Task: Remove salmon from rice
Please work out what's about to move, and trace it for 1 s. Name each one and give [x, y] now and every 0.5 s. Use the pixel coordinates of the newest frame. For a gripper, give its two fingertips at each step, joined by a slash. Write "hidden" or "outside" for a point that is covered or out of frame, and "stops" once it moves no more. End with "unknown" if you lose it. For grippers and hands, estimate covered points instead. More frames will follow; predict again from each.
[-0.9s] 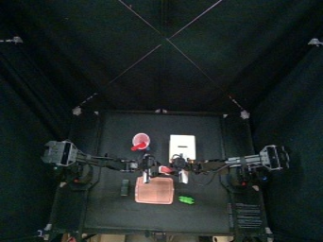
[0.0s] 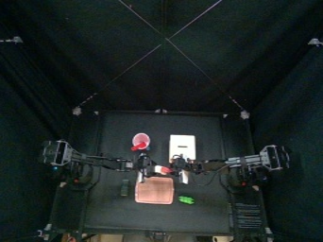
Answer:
robot's left gripper: [160, 165]/[159, 175] [154, 166]/[153, 176] [153, 166]/[152, 176]

